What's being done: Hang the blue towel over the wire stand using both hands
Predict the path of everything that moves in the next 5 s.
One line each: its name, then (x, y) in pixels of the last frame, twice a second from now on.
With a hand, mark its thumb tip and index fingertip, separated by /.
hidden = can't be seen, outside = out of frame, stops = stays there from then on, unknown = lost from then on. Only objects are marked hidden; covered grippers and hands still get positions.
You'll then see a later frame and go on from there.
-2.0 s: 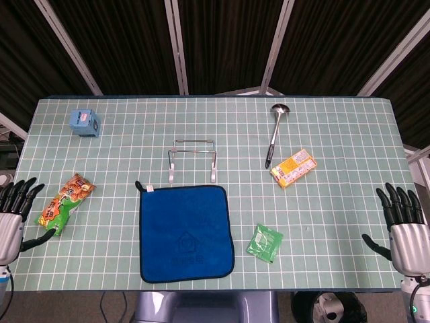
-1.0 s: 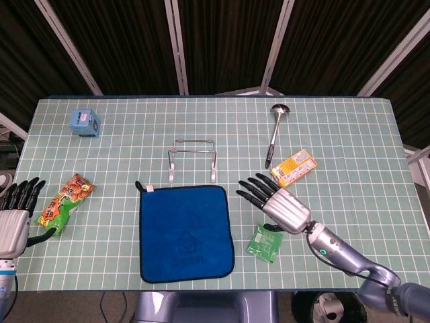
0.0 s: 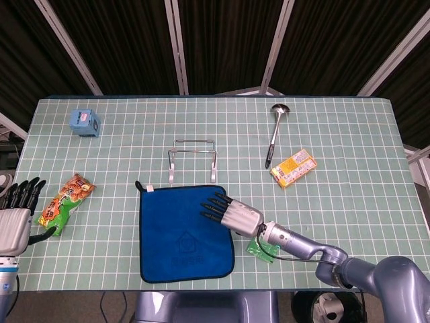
left hand: (55, 228)/(46, 180) (55, 228)/(46, 181) (56, 229)/(47, 181) (59, 230)/(51, 182) (82, 236)/(84, 190) (127, 236)/(139, 209) (138, 236)/(152, 217) (145, 234)/(157, 219) (148, 233)/(159, 221) stops
right hand: (234, 231)/(200, 213) (228, 230)/(198, 215) (221, 228)/(191, 215) (216, 227)/(194, 218) (215, 227)/(203, 223) (214, 227)/(201, 220) (214, 227)/(201, 220) (213, 227)/(200, 221) stops

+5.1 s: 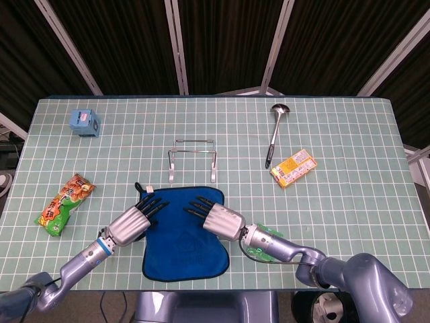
blue towel: (184, 233) (185, 230) (186, 209) (187, 185) (189, 164) (191, 144) (191, 137) (191, 146) (190, 154) (190, 157) (191, 161)
left hand: (150, 231)/(157, 223) (151, 227)/(159, 216) (148, 206)/(153, 195) (148, 179)/(151, 168) (150, 157)/(155, 145) (153, 140)/(157, 125) (150, 132)/(154, 118) (150, 142)/(154, 128) (148, 152)/(152, 138) (148, 157)/(150, 144) (149, 160)/(153, 146)
right hand: (212, 228)/(199, 223) (214, 225)/(200, 217) (219, 205)/(206, 193) (221, 179)/(212, 166) (223, 156)/(215, 143) (225, 135)/(219, 121) (226, 128)/(220, 113) (228, 138)/(222, 124) (224, 147)/(219, 134) (226, 151)/(221, 138) (228, 157)/(217, 134)

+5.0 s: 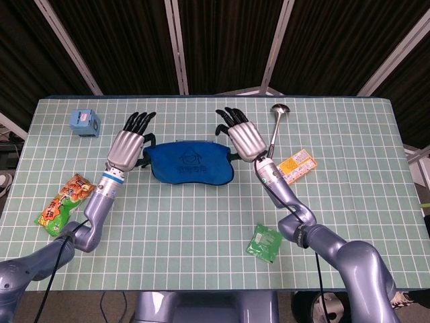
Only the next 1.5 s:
left hand: (149, 160)/(153, 146) (147, 160)/(155, 116) (133, 159)/(135, 115) (119, 160)/(118, 116)
right hand: (228, 157)/(217, 134) (230, 158)/(215, 116) (239, 159)/(225, 118) (251, 164)/(234, 124)

